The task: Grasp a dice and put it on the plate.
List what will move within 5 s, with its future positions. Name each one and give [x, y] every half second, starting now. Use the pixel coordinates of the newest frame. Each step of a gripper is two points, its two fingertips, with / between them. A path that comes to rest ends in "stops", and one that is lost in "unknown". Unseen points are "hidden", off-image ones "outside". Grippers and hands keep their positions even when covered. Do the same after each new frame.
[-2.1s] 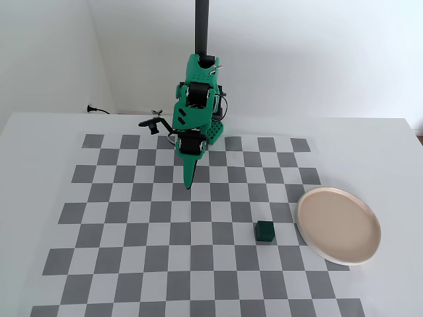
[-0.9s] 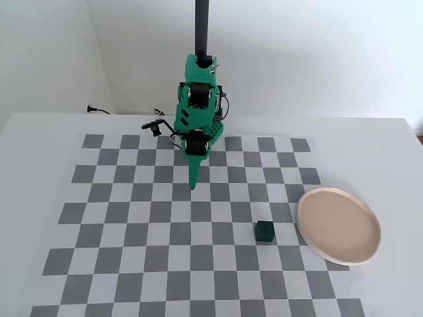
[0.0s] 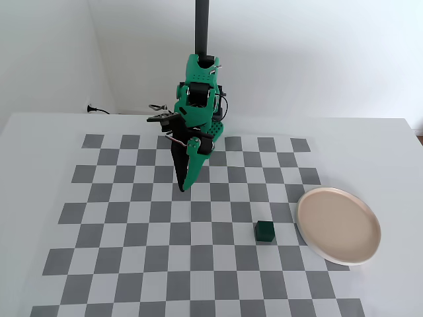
gripper: [183, 192]/[183, 192] [181, 192]/[181, 192] [175, 191]/[175, 191] [185, 193]/[185, 193] [184, 196]/[184, 196] [192, 205]/[192, 205] [221, 210]/[221, 210] [249, 205]/[267, 199] [264, 202]/[293, 189] [260, 214]/[288, 203] [258, 227]/[286, 216]

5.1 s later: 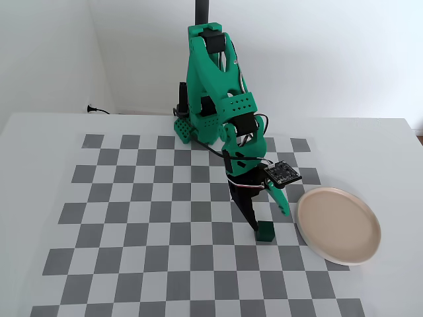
dark green cube: [265, 231] [265, 231] [266, 231] [270, 230] [274, 229] [296, 222] [318, 220] [341, 219] [340, 224] [321, 232] [321, 232]
gripper: [259, 231]/[286, 220] [257, 240]/[283, 230] [257, 241]/[279, 232] [257, 241]/[268, 236] [263, 238]/[275, 233] [293, 227]/[303, 220] [327, 219]/[336, 210] [355, 222]/[362, 213] [353, 221]/[365, 208] [340, 222]/[349, 213] [328, 211]/[328, 211]

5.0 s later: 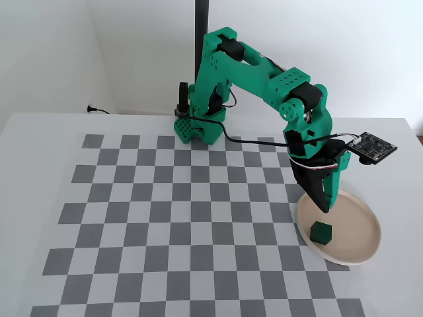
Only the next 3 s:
gripper: [328, 211]/[328, 211] [294, 200]/[294, 200] [262, 201]/[263, 201] [246, 197]/[246, 197] [235, 195]/[235, 195] [225, 190]/[225, 190] [213, 189]/[213, 189]

